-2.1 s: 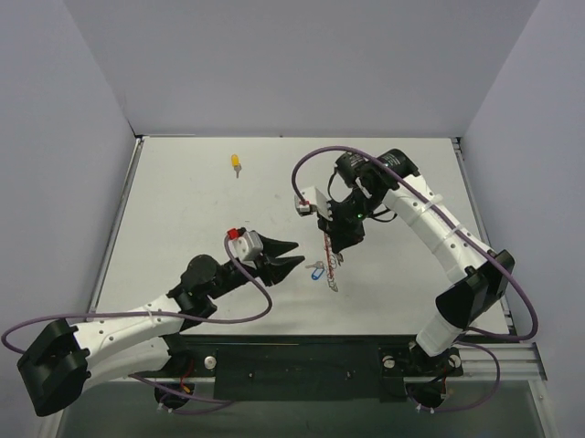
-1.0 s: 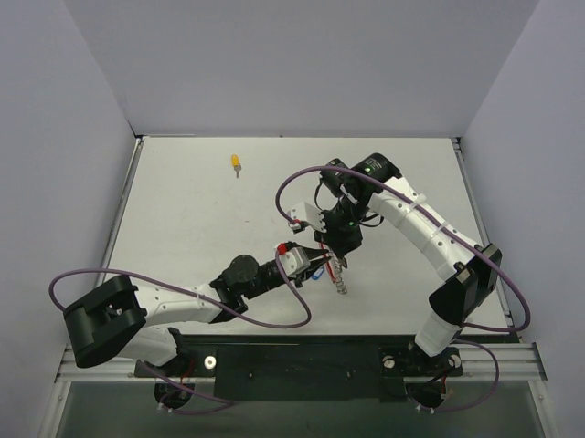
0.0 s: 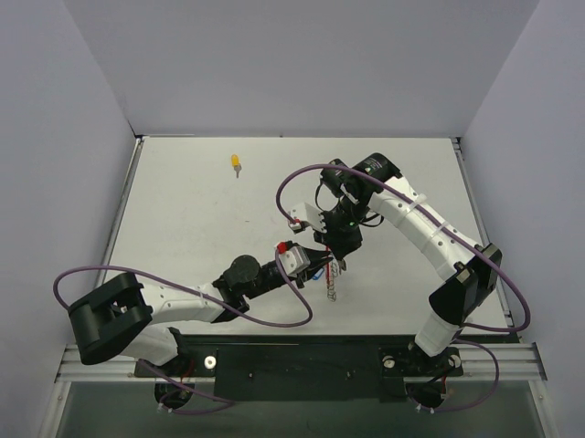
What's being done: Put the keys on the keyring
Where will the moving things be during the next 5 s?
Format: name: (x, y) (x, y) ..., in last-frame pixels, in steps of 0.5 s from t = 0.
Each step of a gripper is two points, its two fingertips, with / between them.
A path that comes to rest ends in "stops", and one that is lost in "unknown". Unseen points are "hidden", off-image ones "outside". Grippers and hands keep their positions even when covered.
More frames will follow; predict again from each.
metal keyring holder with red handle: (330, 270) (330, 269) (324, 268) (315, 267) (312, 266) (318, 263) (320, 263) (324, 267) (319, 262) (313, 269) (307, 279)
robot's left gripper: (331, 253)/(333, 257) (333, 255)/(333, 255) (314, 257)/(314, 257) (310, 255)/(310, 255) (312, 253)/(312, 253) (318, 250)/(318, 250) (321, 250)/(321, 250) (323, 251)/(323, 251) (324, 246)/(324, 246) (319, 259)/(319, 259) (310, 265)/(310, 265)
robot's right gripper: (338, 259)/(337, 256) (339, 260)/(338, 257) (337, 255)/(333, 242) (328, 259)/(324, 250) (329, 267)/(326, 260) (330, 261)/(328, 252) (330, 260)/(327, 251) (328, 258)/(326, 253) (328, 260)/(327, 254) (339, 263)/(335, 250) (346, 254)/(343, 240)

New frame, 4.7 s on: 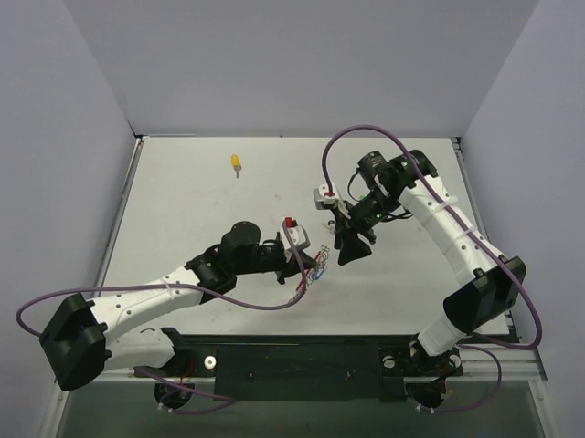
metal keyring holder with red handle: (312, 272) (305, 282) (298, 282) (308, 276) (315, 275) (315, 279) (311, 278) (285, 253) (272, 232) (272, 217) (260, 245)
robot's left gripper: (316, 264)/(316, 264) (309, 269)/(309, 269) (299, 272)/(299, 272) (302, 267)/(302, 267) (309, 266)/(309, 266) (311, 266)/(311, 266) (311, 266)/(311, 266) (293, 247)/(293, 247) (275, 215)/(275, 215) (269, 202)/(269, 202) (253, 229)/(253, 229)
robot's right gripper: (339, 262)/(335, 248) (350, 254)/(348, 241) (349, 258)/(346, 245) stops

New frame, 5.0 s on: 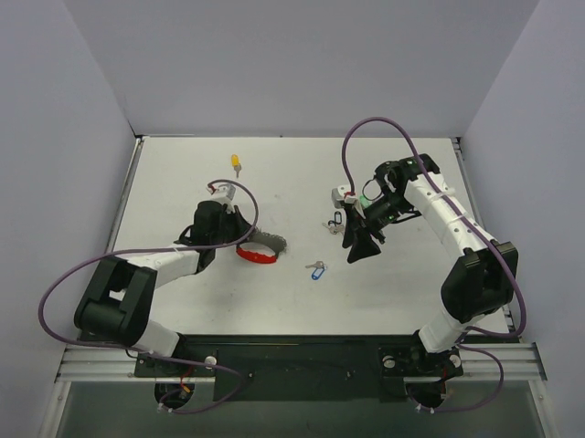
metal keyring holder with red handle: (260, 245) (256, 214) (255, 215) (257, 220) (264, 235) (260, 237) (256, 240) stops
robot's left gripper: (253, 229)/(253, 229) (246, 206)/(246, 206) (242, 231)/(242, 231) (248, 213)/(248, 213) (246, 232)/(246, 232) (240, 234)/(241, 233) (216, 223)/(231, 220) (212, 202)/(234, 203) (210, 215)/(233, 218) (208, 224)/(231, 227) (207, 223)/(230, 227)
robot's right gripper: (348, 260)/(343, 247) (348, 261)/(343, 248) (348, 261)/(343, 248) (348, 261)/(343, 248) (348, 262)/(344, 249) (348, 262)/(344, 249) (351, 261)/(346, 248) (388, 240)/(405, 228) (403, 212)/(437, 211) (410, 210)/(445, 216) (410, 208)/(444, 215)

